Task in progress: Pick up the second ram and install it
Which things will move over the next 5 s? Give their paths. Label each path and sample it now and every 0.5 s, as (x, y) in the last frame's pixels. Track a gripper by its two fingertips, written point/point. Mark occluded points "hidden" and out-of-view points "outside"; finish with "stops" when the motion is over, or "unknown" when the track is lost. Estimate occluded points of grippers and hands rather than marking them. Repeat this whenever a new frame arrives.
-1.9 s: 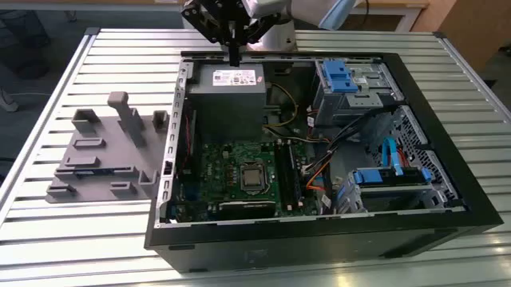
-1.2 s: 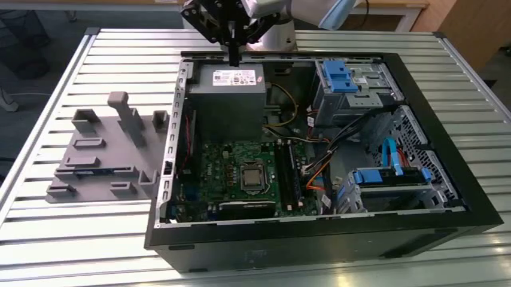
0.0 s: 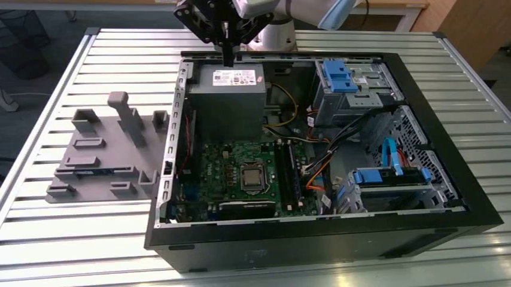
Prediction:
gripper: (228, 65)/(228, 65) (227, 65)/(226, 65) (226, 65)/(226, 65) (225, 65)/(224, 65) (224, 65)/(224, 65) (223, 65)/(223, 65) (222, 65)/(222, 65) (221, 65)/(221, 65) (221, 65)/(220, 65) stops

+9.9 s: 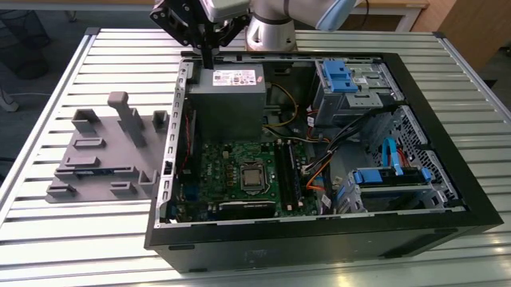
gripper: (209, 67)/(209, 67) (206, 67)/(206, 67) (204, 67)/(204, 67) (203, 67)/(202, 67) (201, 67)/(200, 67) (198, 67)/(197, 67) (192, 68)/(192, 68) (187, 68)/(187, 68) (183, 68)/(183, 68) (180, 68)/(179, 68) (176, 68)/(176, 68)

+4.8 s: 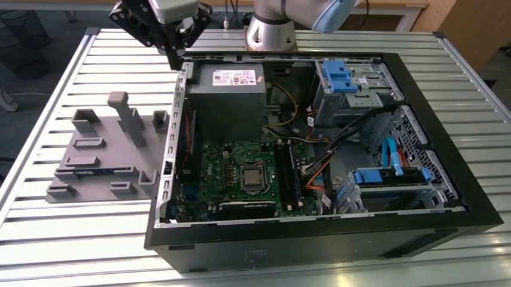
gripper: (177, 68)/(177, 68) (174, 68)/(174, 68) (171, 68)/(171, 68) (168, 68)/(168, 68) (166, 69)/(165, 69) (164, 69)/(163, 69) (161, 69)/(161, 69) (159, 69)/(158, 69) (156, 69)/(155, 69) (153, 69)/(153, 69) (150, 70)/(150, 70)

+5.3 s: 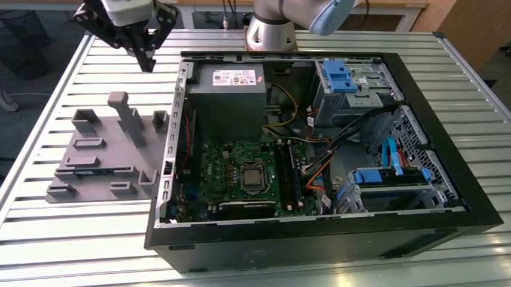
gripper: (149, 70)/(148, 70) (147, 70)/(146, 70) (145, 70)/(144, 70) (143, 70)/(142, 70) (141, 70)/(140, 70) (139, 70)/(138, 70) (136, 70)/(136, 70) (134, 71)/(133, 71) (132, 71)/(131, 71) (129, 71)/(129, 71) (127, 71)/(127, 71)

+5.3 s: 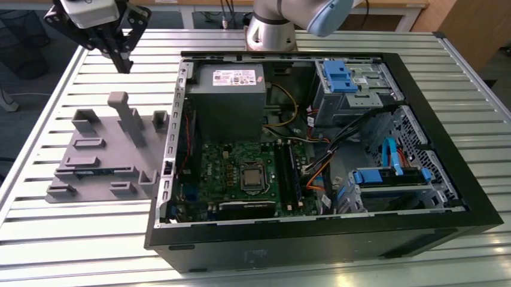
gripper: (126, 71)/(125, 71) (124, 71)/(123, 71) (121, 71)/(121, 71) (117, 72)/(117, 71) (113, 72)/(113, 72) (108, 73)/(108, 73) (103, 78)/(103, 78) (99, 84)/(99, 84) (94, 86)/(94, 86) (85, 89)/(84, 89) (71, 91)/(71, 91)

